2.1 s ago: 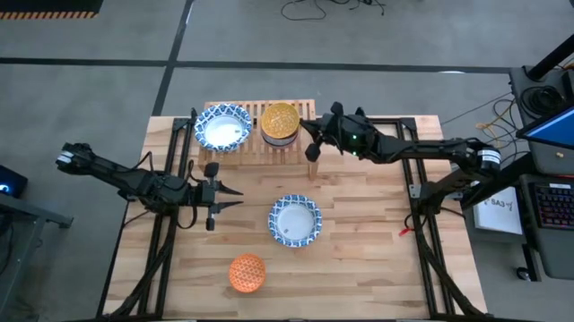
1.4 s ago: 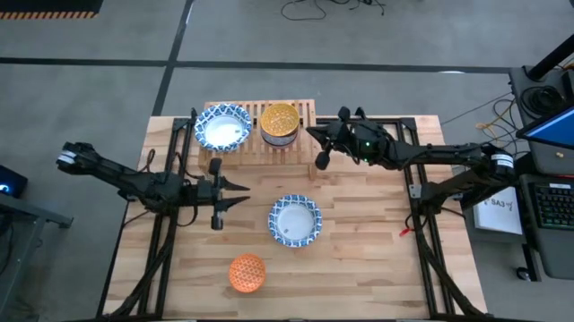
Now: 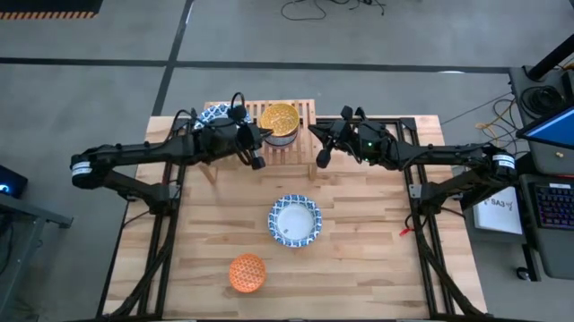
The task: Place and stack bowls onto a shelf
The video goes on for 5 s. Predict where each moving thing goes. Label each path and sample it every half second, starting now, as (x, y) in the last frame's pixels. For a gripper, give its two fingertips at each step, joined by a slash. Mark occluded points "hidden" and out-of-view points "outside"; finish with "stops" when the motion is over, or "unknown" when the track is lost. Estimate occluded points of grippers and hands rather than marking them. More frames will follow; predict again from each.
blue and white patterned bowl: (295, 221) (295, 221) (295, 221) (295, 221) (295, 221) (295, 221) (295, 221) (296, 226) (298, 233) (279, 199) (236, 155)
robot's left gripper: (272, 130)/(272, 130) (273, 138)/(273, 138) (272, 129)/(272, 129) (259, 178)/(259, 178) (252, 215)/(252, 215) (272, 221)/(272, 227) (284, 239)/(282, 249) (284, 233)/(283, 241) (287, 249)/(287, 249) (269, 222)/(269, 222) (229, 180)/(229, 180)
robot's right gripper: (308, 126)/(308, 126) (309, 120)/(309, 120) (310, 113)/(310, 113) (308, 126)/(308, 126) (312, 164)/(312, 164) (324, 198)/(324, 198) (331, 217)/(331, 217) (332, 223)/(332, 223) (336, 231)/(336, 231) stops

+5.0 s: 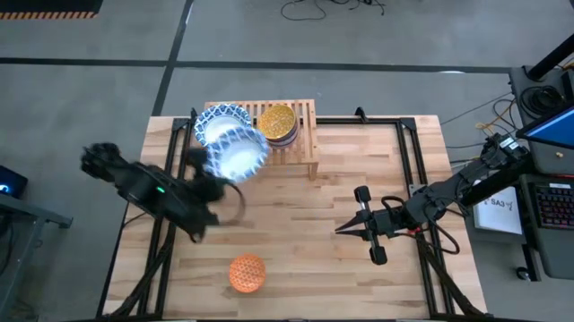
blue and white patterned bowl: (236, 155) (211, 124) (216, 121) (221, 123) stops
robot's left gripper: (229, 180)/(229, 180) (205, 147)/(205, 147) (212, 141)/(212, 141) (213, 137)/(213, 140) (216, 135)/(217, 141) (217, 134)/(220, 141) (215, 139)/(218, 144) (242, 191)/(243, 197) (239, 240)/(240, 247) (233, 255)/(234, 261) (234, 255)/(235, 261)

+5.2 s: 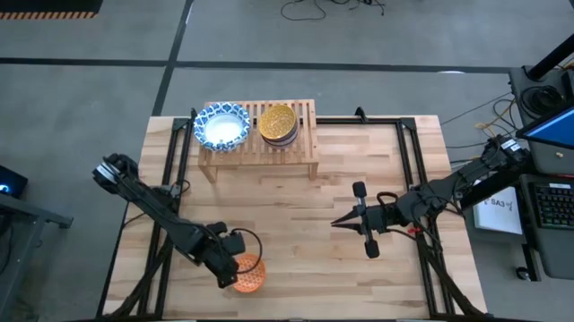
orange patterned bowl: (247, 273) (247, 273) (244, 272) (239, 275) (241, 272) (250, 265) (258, 260) (262, 249) (270, 231) stops
robot's left gripper: (233, 254)/(235, 262) (233, 252)/(236, 265) (233, 255)/(235, 262) (235, 258)/(235, 258) (239, 253)/(239, 253) (247, 246)/(247, 246) (259, 241)/(259, 241) (260, 230)/(260, 230) (265, 212)/(265, 212) (261, 208)/(261, 208) (260, 207)/(260, 207)
robot's right gripper: (331, 225)/(331, 225) (331, 225)/(331, 225) (331, 225)/(331, 225) (331, 225)/(331, 225) (331, 225)/(331, 225) (331, 225)/(331, 225) (331, 225)/(331, 225) (324, 229)/(324, 229) (307, 236)/(307, 236) (284, 242)/(284, 242) (279, 249)/(274, 240)

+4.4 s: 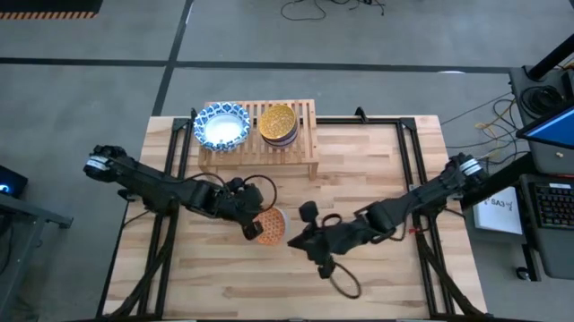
orange patterned bowl: (270, 226) (269, 227) (268, 229) (268, 229) (272, 220) (277, 219) (286, 202) (279, 150) (272, 118) (277, 113) (279, 116)
robot's left gripper: (263, 208)/(263, 208) (260, 207)/(260, 207) (260, 212)/(260, 212) (263, 213)/(263, 213) (264, 211)/(265, 215) (266, 205)/(268, 219) (252, 191)/(255, 206) (244, 188)/(247, 203) (234, 176)/(240, 189) stops
robot's right gripper: (288, 243)/(288, 243) (279, 247)/(276, 240) (278, 244)/(270, 236) (274, 241)/(272, 239) (275, 237)/(273, 236) (277, 236)/(276, 234) (286, 225)/(285, 222) (276, 172)/(276, 169) (264, 135)/(263, 132) (268, 127)/(267, 123) (271, 130)/(271, 126)

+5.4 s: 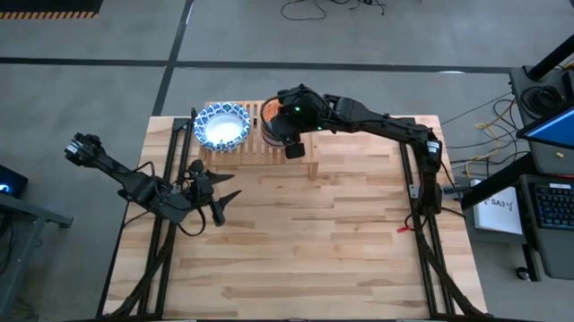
robot's left gripper: (234, 176)/(240, 189) (234, 176)/(240, 189) (234, 176)/(240, 189) (233, 190)/(234, 203) (223, 197)/(222, 202) (208, 182)/(208, 185) (217, 181)/(217, 181) (223, 184)/(223, 184) stops
robot's right gripper: (272, 133)/(271, 122) (274, 132)/(273, 119) (276, 133)/(275, 119) (290, 163)/(289, 153) (313, 170)/(313, 166) (332, 167)/(332, 164) (344, 167)/(345, 164) (360, 175)/(360, 172) (362, 181)/(362, 178) stops

